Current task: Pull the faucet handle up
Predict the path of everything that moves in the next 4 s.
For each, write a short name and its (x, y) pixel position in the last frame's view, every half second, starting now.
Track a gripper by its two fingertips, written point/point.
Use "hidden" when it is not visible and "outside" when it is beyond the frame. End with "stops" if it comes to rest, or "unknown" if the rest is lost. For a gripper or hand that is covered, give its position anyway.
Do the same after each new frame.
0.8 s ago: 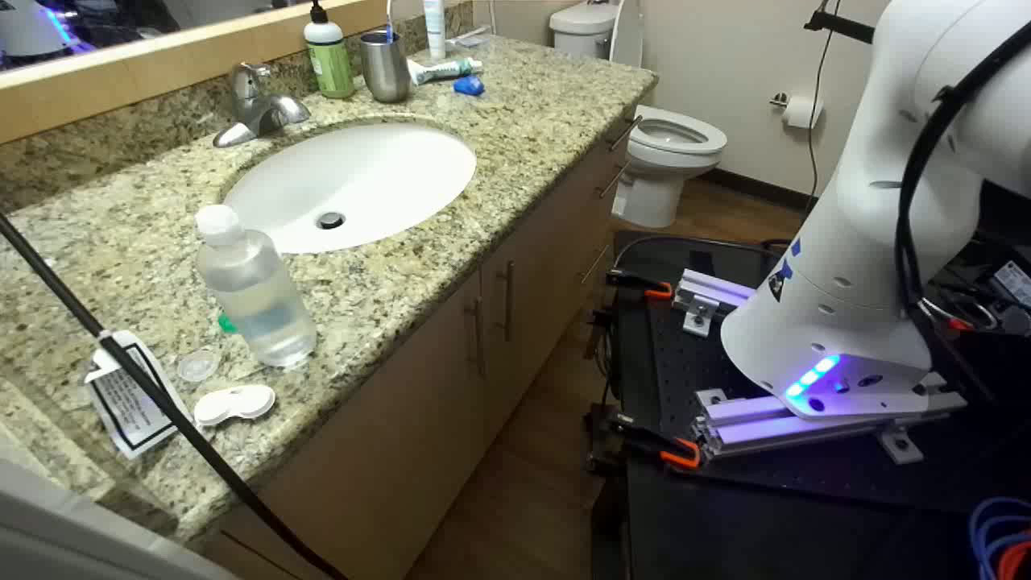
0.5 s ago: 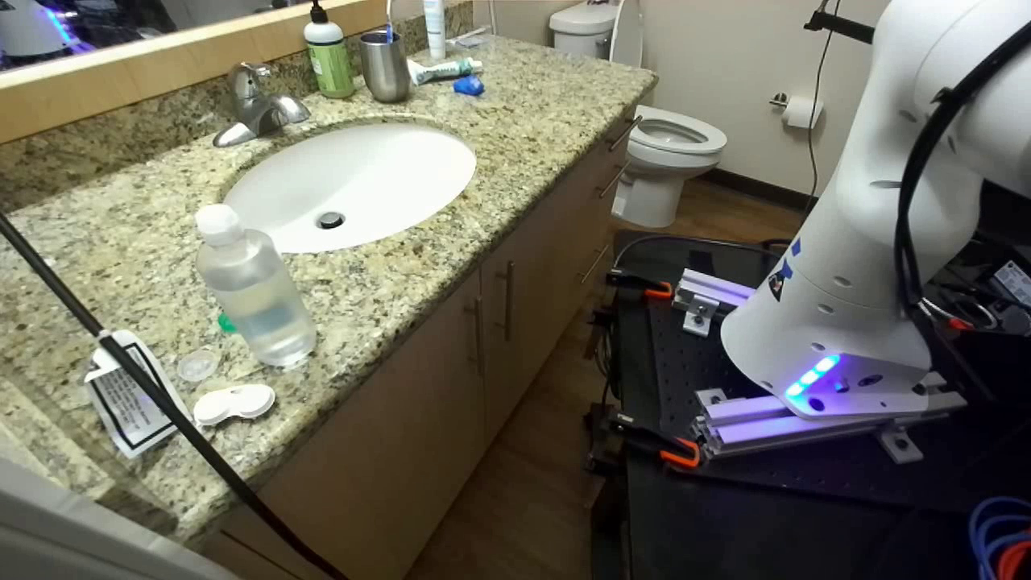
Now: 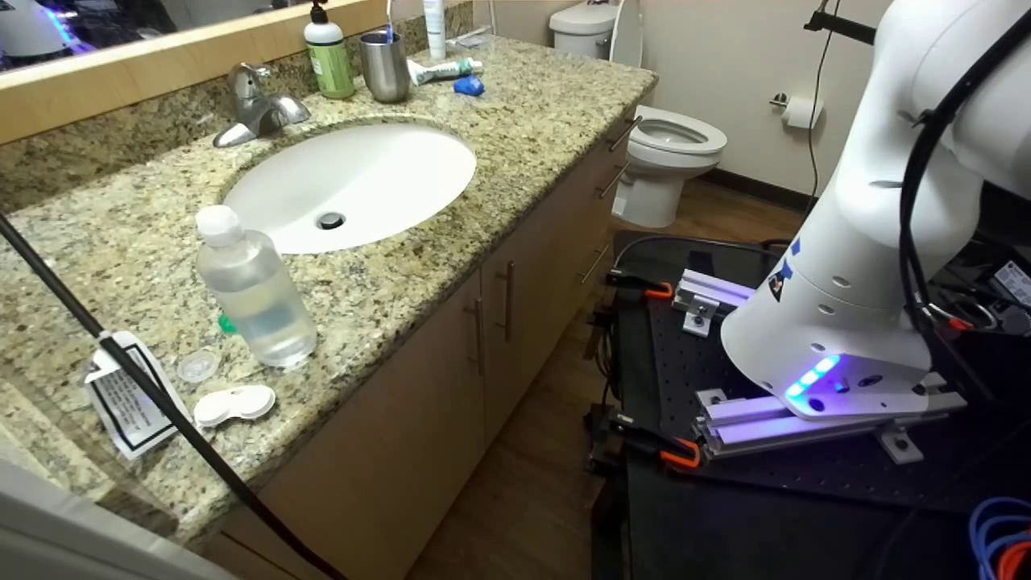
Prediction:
robot gripper: outside (263, 13)/(296, 0) (256, 50)/(293, 39) (252, 79)/(290, 69) (250, 92)/(276, 85) (251, 87)/(262, 84) (248, 74)/(256, 73) (236, 60)/(246, 59) (219, 43)/(230, 42)

